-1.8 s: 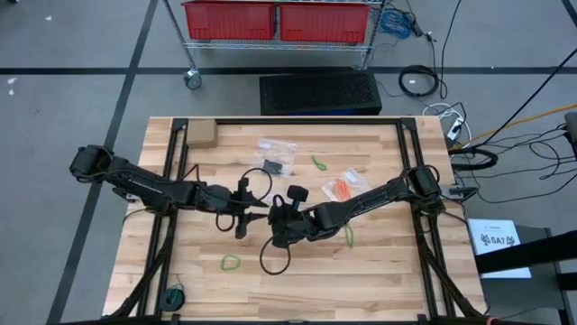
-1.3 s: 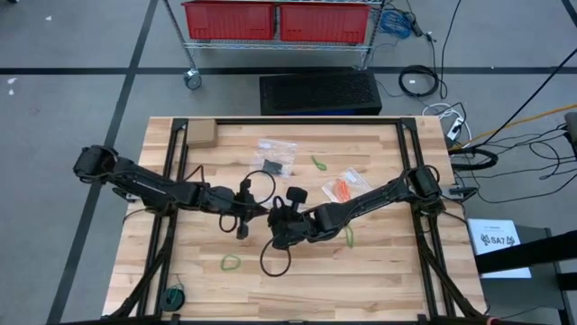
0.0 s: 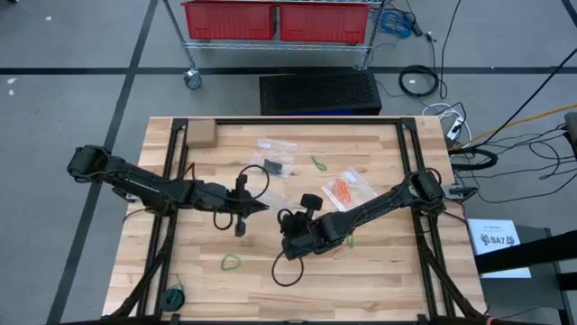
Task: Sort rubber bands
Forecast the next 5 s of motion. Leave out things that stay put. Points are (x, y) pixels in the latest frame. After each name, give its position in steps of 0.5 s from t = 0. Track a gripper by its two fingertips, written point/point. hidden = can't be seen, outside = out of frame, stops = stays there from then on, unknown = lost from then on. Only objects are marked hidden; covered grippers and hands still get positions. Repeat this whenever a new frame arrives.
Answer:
clear plastic zip bag: (280, 204) (273, 196) (270, 190) (273, 195) (277, 199) (281, 203) (278, 202) (275, 200) (272, 199) (269, 194) (268, 193)
robot's right gripper: (292, 218)/(292, 218) (298, 225)/(298, 225) (303, 231)/(304, 231) (316, 238)/(317, 235) (303, 216)/(304, 215) (285, 206)/(285, 206) (283, 206)/(283, 206) (279, 207)/(279, 207) (272, 208)/(272, 208) (270, 207)/(270, 207) (270, 203)/(270, 203)

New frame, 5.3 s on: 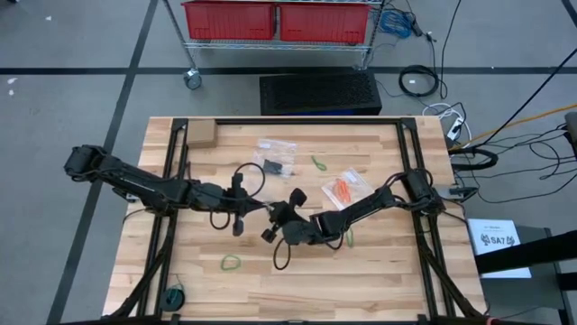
clear plastic zip bag: (268, 193) (273, 207) (277, 217) (280, 220) (283, 219) (283, 216) stops
green rubber band: (318, 162) (318, 162) (318, 162) (318, 162) (318, 162) (318, 162) (318, 162) hidden (317, 164) (311, 173) (298, 188)
robot's right gripper: (264, 202)/(265, 201) (254, 202)/(260, 194) (254, 223)/(259, 212) (267, 228)/(272, 212) (271, 225)/(277, 209) (275, 225)/(281, 206) (299, 203)/(307, 186) (319, 174)/(327, 162) (316, 172)/(323, 163) (314, 175)/(315, 174) (304, 183)/(304, 183)

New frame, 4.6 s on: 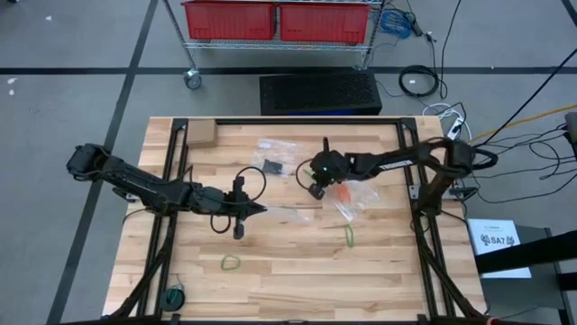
clear plastic zip bag: (288, 215) (288, 215) (288, 215) (288, 213) (283, 206) (277, 201) (279, 203) (283, 209) (283, 211) stops
green rubber band: (310, 174) (295, 191) (279, 210) (278, 211) (281, 210) (281, 210) (281, 210) (280, 210) (280, 211) hidden hidden
robot's right gripper: (312, 177)/(312, 177) (299, 187)/(299, 187) (282, 213)/(282, 213) (282, 213)/(282, 213) (284, 212)/(284, 212) (285, 217)/(285, 217) (285, 211)/(285, 211) (284, 211)/(285, 209) (281, 214)/(282, 209) (278, 214)/(278, 214) (276, 216)/(276, 216)

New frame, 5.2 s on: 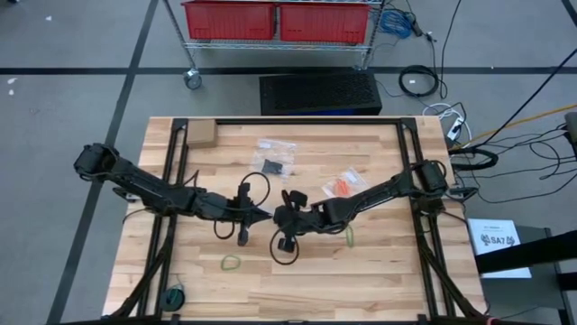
green rubber band: (349, 236) (349, 236) (349, 236) (349, 236) hidden hidden hidden hidden (298, 216) stops
robot's right gripper: (274, 221)/(274, 220) (271, 229)/(275, 216) (279, 231)/(283, 216) (298, 229)/(303, 214) (346, 241)/(357, 231) (347, 244)/(358, 237) (345, 241)/(345, 241) (309, 228)/(309, 228) (301, 211)/(301, 211) stops

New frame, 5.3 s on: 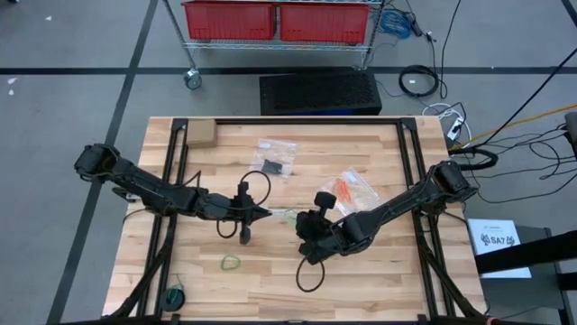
clear plastic zip bag: (290, 217) (290, 216) (290, 216) (286, 214) (283, 213) (283, 213) (284, 211) (278, 208) (269, 204) stops
green rubber band: (292, 220) (292, 220) (291, 219) (287, 219) (284, 218) hidden hidden (280, 211) (271, 206) stops
green rubber band: (294, 216) (291, 216) (288, 217) (286, 217) (285, 218) hidden hidden (276, 210) (265, 206) stops
robot's left gripper: (271, 214)/(271, 214) (271, 214)/(271, 214) (271, 214)/(271, 214) (271, 214)/(271, 214) (271, 214)/(271, 214) (271, 214)/(271, 214) (271, 212)/(271, 212) (264, 211)/(264, 211) (252, 205)/(252, 205) (246, 201)/(246, 201) (246, 201)/(246, 201)
robot's right gripper: (299, 213)/(299, 213) (293, 211)/(293, 211) (294, 215)/(294, 215) (292, 219)/(292, 219) (284, 213)/(284, 213) (280, 221)/(283, 212) (285, 222)/(289, 207) (272, 258)/(272, 243) (247, 267)/(246, 255) (235, 269)/(235, 256) (241, 259)/(241, 259)

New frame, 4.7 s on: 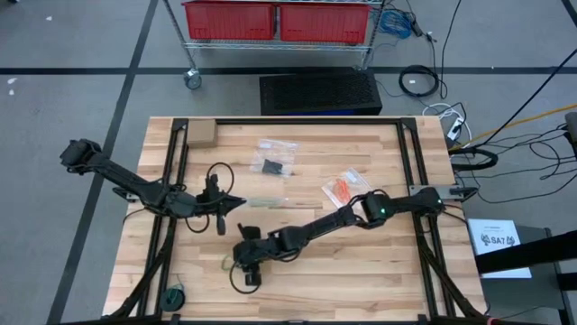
green rubber band: (231, 263) hidden hidden hidden (275, 206) (274, 207) (272, 210) hidden hidden hidden hidden
robot's left gripper: (246, 201)/(246, 201) (246, 201)/(246, 201) (251, 207)/(251, 207) (252, 208)/(252, 208) (252, 208)/(252, 208) (252, 208)/(252, 208) (252, 208)/(252, 208) (252, 211)/(252, 211) stops
robot's right gripper: (236, 265)/(236, 257) (252, 252)/(252, 252) (273, 212)/(273, 212) (280, 205)/(280, 205) (280, 202)/(280, 202) (279, 204)/(279, 204) (278, 210)/(278, 210) (268, 210)/(268, 210) (268, 205)/(268, 205) (270, 204)/(270, 204) (265, 217)/(265, 217)

